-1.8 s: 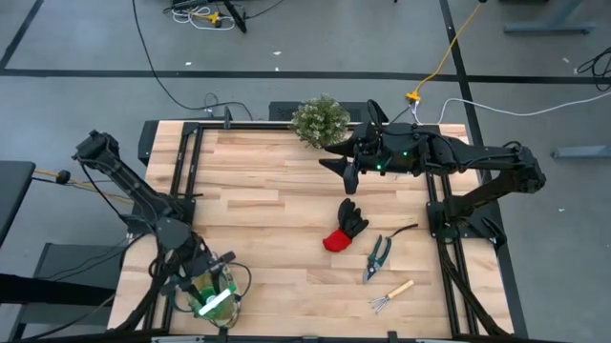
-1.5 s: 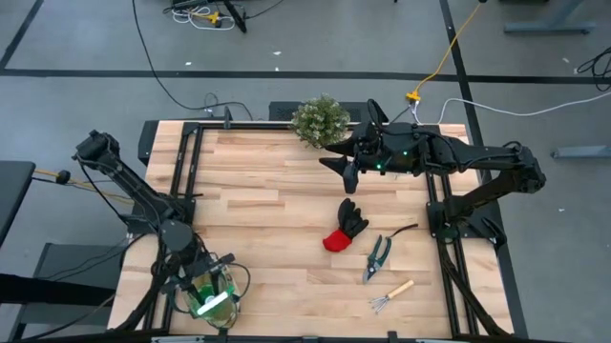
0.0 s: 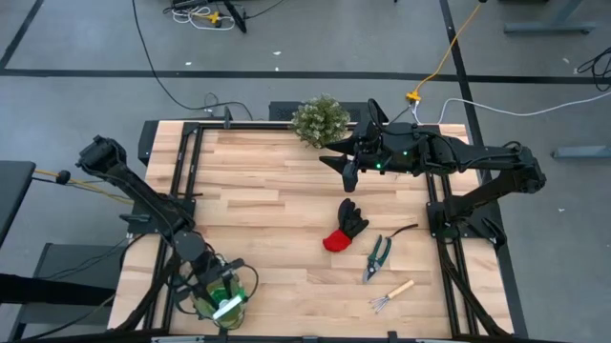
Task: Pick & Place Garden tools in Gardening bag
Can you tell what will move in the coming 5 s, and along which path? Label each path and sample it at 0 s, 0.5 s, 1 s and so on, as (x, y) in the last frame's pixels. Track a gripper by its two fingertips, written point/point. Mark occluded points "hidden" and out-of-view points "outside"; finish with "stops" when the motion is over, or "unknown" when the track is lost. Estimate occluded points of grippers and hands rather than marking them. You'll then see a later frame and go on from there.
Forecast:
robot's left gripper: (232, 306)/(220, 313) (235, 304)/(219, 314) (234, 292)/(218, 305) (239, 269)/(226, 286) (238, 233)/(231, 249) (234, 214)/(229, 229) (236, 210)/(232, 223) (233, 211)/(230, 224) stops
robot's right gripper: (320, 158)/(326, 146) (320, 159)/(325, 147) (320, 160)/(325, 147) (320, 170)/(324, 155) (319, 192)/(321, 174) (320, 199)/(322, 182) (321, 200)/(323, 183) (322, 200)/(324, 182) (325, 201)/(327, 184) (338, 203)/(342, 187) (349, 178)/(357, 165)

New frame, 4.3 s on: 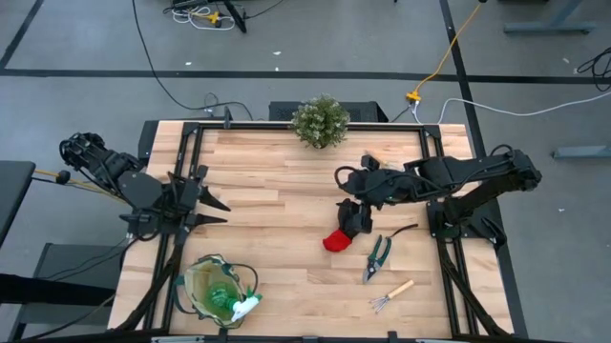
robot's right gripper: (337, 205)/(340, 189) (341, 190)/(347, 176) (360, 160)/(369, 149) (369, 152)/(377, 142) (374, 163)/(383, 155) (377, 166)/(385, 159) (379, 169)/(388, 163) (381, 167)/(390, 160) (381, 168)/(390, 161) (383, 169)/(389, 164) (384, 168)/(387, 165)

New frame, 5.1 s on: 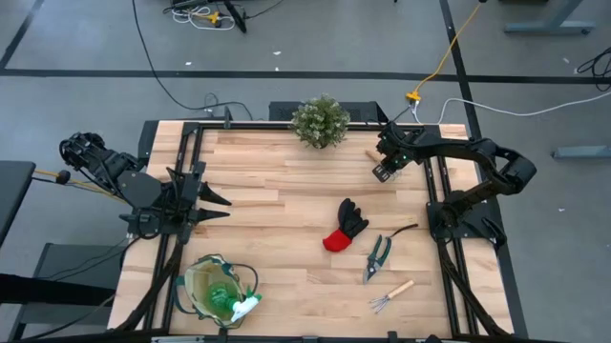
wooden-handled hand rake: (382, 165) (373, 166) stops
robot's right gripper: (385, 167)/(387, 165) (382, 159)/(383, 158) (371, 142)/(372, 142) (371, 146)/(374, 144) (368, 155)/(380, 148) (364, 154)/(375, 146) (363, 144)/(376, 137) (365, 159)/(378, 152) (369, 165)/(381, 156) (366, 163)/(380, 156) (367, 168)/(380, 161)

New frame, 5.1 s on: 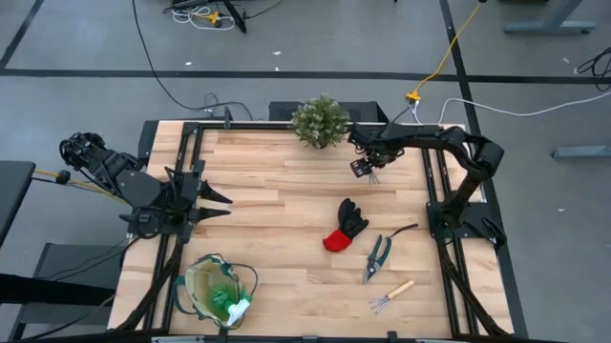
wooden-handled hand rake: (369, 166) (369, 166) (369, 166) (369, 166) (370, 164) (370, 160) (356, 159) (336, 158) (319, 154) (291, 162) (266, 172)
robot's left gripper: (232, 203)/(230, 212) (232, 203)/(230, 212) (232, 203)/(230, 212) (232, 203)/(230, 212) (232, 203)/(230, 212) (232, 202)/(231, 212) (233, 202)/(231, 212) (234, 200)/(232, 210) (238, 175)/(238, 195) (238, 164)/(238, 183) (234, 157)/(234, 176)
robot's right gripper: (367, 170)/(380, 163) (362, 169)/(375, 164) (363, 170)/(373, 167) (365, 170)/(370, 168) (367, 169)/(369, 168) (371, 161)/(374, 160) (356, 161)/(358, 160) (332, 167)/(334, 165) (317, 158)/(319, 155) (285, 160)/(286, 156) (262, 171)/(263, 168)

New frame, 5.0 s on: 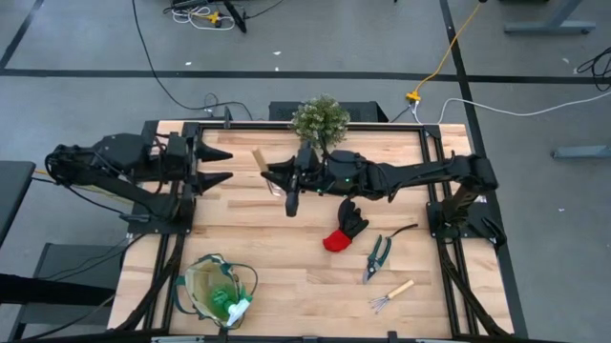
wooden-handled hand rake: (266, 172) (264, 175) (264, 174) (264, 173) (264, 174) (264, 175) (263, 175) (258, 178) (238, 186) (224, 205) (224, 232)
robot's left gripper: (234, 157)/(234, 176) (243, 151)/(243, 169) (265, 157)/(264, 175) (263, 154)/(262, 169) (265, 156)/(264, 167) (265, 158)/(265, 165) (265, 158)/(265, 164) (258, 160)/(258, 166) (236, 162)/(235, 169) (228, 200)/(225, 206) (231, 222)/(227, 228)

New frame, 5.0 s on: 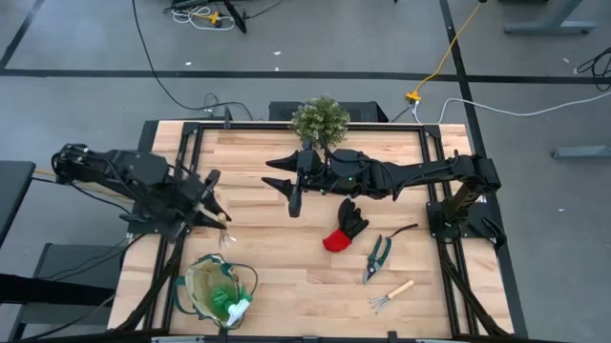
wooden-handled hand rake: (224, 232) (221, 249) (216, 261) (211, 271) (213, 280) stops
robot's left gripper: (231, 222)/(227, 228) (228, 243)/(224, 248) (219, 254)/(215, 259) (216, 267)/(211, 272) (216, 278)/(211, 283) (219, 278)/(214, 284) (218, 280)/(212, 287) (220, 277)/(213, 285) (232, 250)/(225, 264) (240, 218)/(237, 229) (244, 198)/(243, 206)
robot's right gripper: (262, 178)/(266, 164) (263, 180)/(267, 166) (263, 181)/(267, 166) (263, 181)/(267, 167) (263, 181)/(268, 167) (263, 181)/(268, 167) (263, 181)/(268, 167) (263, 182)/(267, 168) (263, 184)/(267, 169) (267, 185)/(270, 171) (279, 175)/(282, 161)

